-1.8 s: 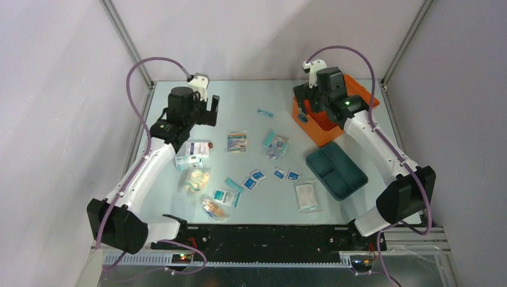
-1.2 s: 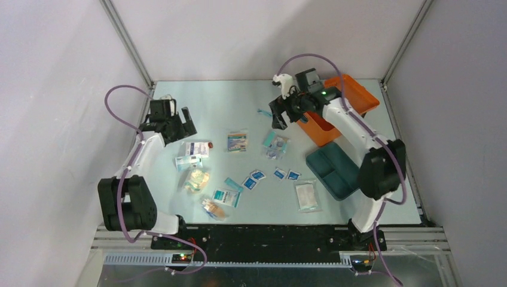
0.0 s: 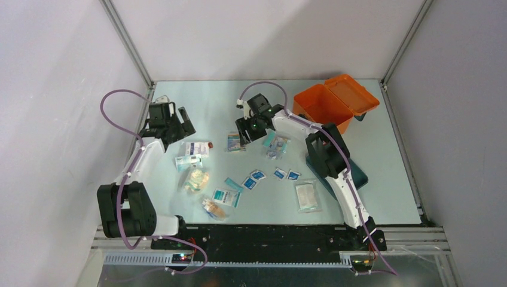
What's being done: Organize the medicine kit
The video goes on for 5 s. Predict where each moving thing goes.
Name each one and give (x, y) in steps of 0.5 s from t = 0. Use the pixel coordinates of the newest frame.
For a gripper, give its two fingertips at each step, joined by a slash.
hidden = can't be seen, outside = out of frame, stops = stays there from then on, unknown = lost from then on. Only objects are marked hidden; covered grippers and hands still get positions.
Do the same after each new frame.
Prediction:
colorful bandage packet: (237, 141) (236, 142) (236, 149) (236, 152) (235, 152) (235, 150) (238, 149) (237, 150) (238, 148) (242, 118) (290, 98)
robot's right gripper: (242, 144)/(251, 140) (244, 143)/(249, 140) (239, 147)/(247, 142) (241, 160)/(249, 152) (243, 162)/(248, 157) (248, 156)/(248, 156) (252, 134)/(252, 134) (243, 151)/(249, 144) (248, 156)/(251, 151) (252, 140)/(252, 140) (307, 90)/(307, 90)

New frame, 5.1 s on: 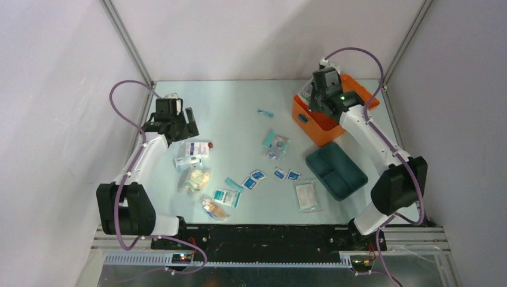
colorful bandage packet: (309, 94) (316, 101) (312, 103) (311, 106) (314, 111) (317, 114) (317, 114) (317, 114) (317, 114) hidden hidden
bag of cream gloves: (196, 180) (196, 180) (196, 180) (196, 180) (196, 180) (196, 180) (197, 182) (204, 167) (226, 126) (257, 130) (259, 135)
robot's left gripper: (177, 137)/(195, 132) (174, 141)/(193, 137) (172, 141)/(193, 137) (171, 140)/(192, 138) (171, 140)/(192, 138) (171, 149)/(191, 154) (189, 173)/(197, 176) (193, 172)/(193, 172) (220, 123)/(220, 123) (253, 127)/(253, 127) (257, 132)/(257, 132)
robot's right gripper: (313, 105)/(313, 105) (317, 112)/(317, 112) (309, 112)/(309, 112) (306, 116)/(306, 116) (306, 115)/(310, 116) (303, 103)/(315, 106) (298, 107)/(310, 107) (296, 107)/(309, 106) (280, 102)/(287, 88) (267, 129)/(262, 109) (265, 144)/(256, 129)

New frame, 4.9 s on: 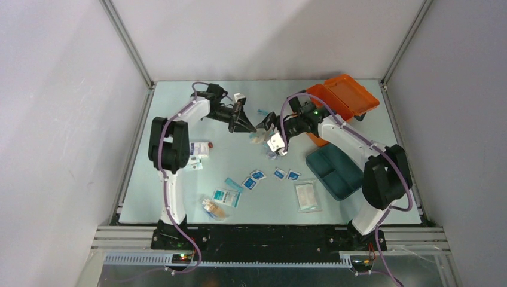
bag of cream gloves: (259, 136) (269, 130) (304, 105) (324, 93) (321, 103) (318, 112) stops
robot's left gripper: (257, 131)/(257, 131) (254, 135)/(257, 125) (226, 116)/(236, 111) (211, 119)/(224, 118) (206, 123)/(220, 123) (206, 126)/(220, 128) (200, 131)/(216, 135) (200, 131)/(217, 134) (186, 134)/(205, 135) (176, 147)/(189, 144) (186, 147)/(195, 144)
robot's right gripper: (266, 144)/(256, 128) (259, 128)/(259, 127) (285, 104)/(285, 104) (327, 94)/(327, 94) (320, 100)/(320, 100) (318, 107)/(318, 108) (314, 102)/(318, 108) (319, 101)/(324, 108) (310, 98)/(321, 101) (305, 107)/(316, 105) (304, 108)/(315, 105)

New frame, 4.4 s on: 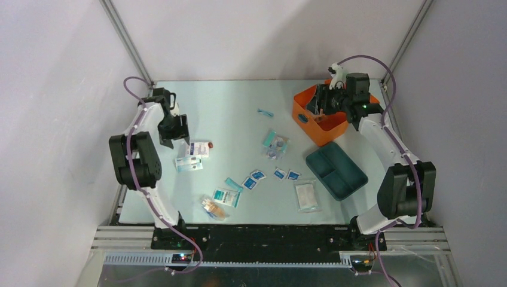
white gauze packet with dark stripe: (196, 149) (195, 147) (194, 144) (192, 142) (191, 143) (192, 143) (194, 142) (196, 141) (212, 135) (242, 127) (247, 125)
small round red tin: (211, 145) (215, 141) (220, 137) (225, 134) stops
robot's left gripper: (174, 147)/(189, 144) (186, 146)/(195, 143) (191, 146)/(191, 146) (186, 132)/(186, 132) (192, 125)/(201, 125) (175, 148)/(194, 142) (173, 153)/(191, 146) (189, 149)/(191, 148) (199, 139)/(199, 139) (231, 122)/(231, 122) (236, 122)/(236, 122)
robot's right gripper: (306, 107)/(317, 105) (304, 108)/(315, 105) (302, 108)/(313, 106) (301, 107)/(312, 104) (294, 108)/(304, 103) (291, 111)/(301, 105) (290, 113)/(299, 107) (289, 113)/(298, 107) (283, 117)/(292, 109) (254, 122)/(260, 110) (249, 122)/(254, 114)

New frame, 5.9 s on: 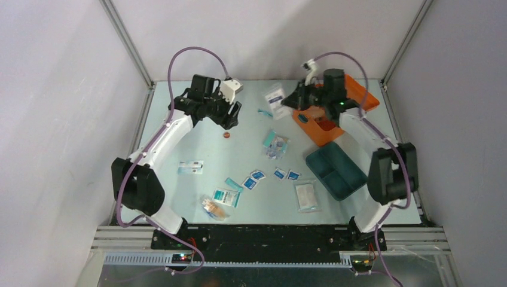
white gauze packet with dark stripe: (277, 102) (317, 92) (320, 103) (317, 105) (314, 108) (314, 109) (314, 109) hidden hidden (314, 109) (314, 109)
robot's left gripper: (227, 114)/(238, 123) (222, 114)/(235, 123) (216, 116)/(229, 123) (211, 118)/(224, 126) (208, 119)/(222, 128) (210, 126)/(223, 135) (213, 131)/(226, 138) (213, 143)/(225, 149) (213, 142)/(225, 149) (207, 157)/(214, 169) (201, 170)/(207, 180)
robot's right gripper: (283, 102)/(283, 102) (330, 91)/(330, 91) (327, 102)/(327, 102) (319, 103)/(319, 103) (315, 103)/(315, 104) (314, 94)/(323, 110) (305, 92)/(324, 102) (280, 133)/(285, 125) (274, 147)/(276, 140) (281, 162)/(285, 150) (278, 157)/(283, 145)

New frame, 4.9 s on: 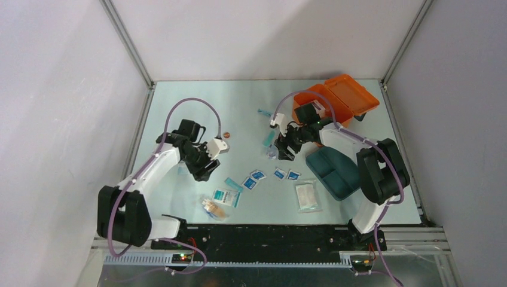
clear packet with teal header: (276, 143) (276, 143) (276, 143) (275, 142) (273, 140) (282, 109) (313, 103) (326, 113) (328, 119) (328, 123) hidden
robot's left gripper: (202, 168)/(208, 179) (203, 158)/(211, 165) (203, 158)/(212, 165) (204, 158)/(213, 164) (204, 158)/(213, 164) (206, 151)/(215, 157) (207, 146)/(217, 151) (203, 149)/(213, 153) (200, 149)/(210, 154) (204, 148)/(214, 153) (208, 144)/(218, 148)
robot's right gripper: (279, 158)/(283, 145) (276, 151)/(280, 140) (272, 138)/(276, 126) (283, 147)/(286, 138) (281, 142)/(282, 142) (279, 117)/(279, 117) (324, 111)/(324, 111) (330, 118)/(330, 118) (325, 113)/(328, 115) (293, 103)/(302, 102) (271, 144)/(272, 135)

